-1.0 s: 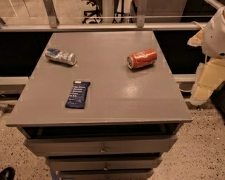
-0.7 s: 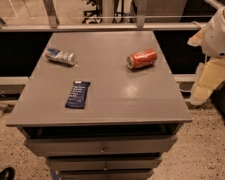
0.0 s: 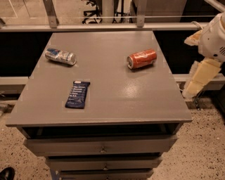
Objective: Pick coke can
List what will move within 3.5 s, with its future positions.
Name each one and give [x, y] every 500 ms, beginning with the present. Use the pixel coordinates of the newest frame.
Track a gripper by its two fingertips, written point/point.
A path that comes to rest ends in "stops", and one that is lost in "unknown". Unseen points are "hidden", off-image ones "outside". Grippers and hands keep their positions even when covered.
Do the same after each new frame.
robot gripper with yellow fingers: [187, 96]/[185, 41] [172, 84]/[175, 38] [158, 75]/[163, 34] [147, 72]/[152, 35] [139, 72]/[143, 38] [136, 73]/[139, 44] [134, 71]/[136, 53] [137, 65]/[138, 48]

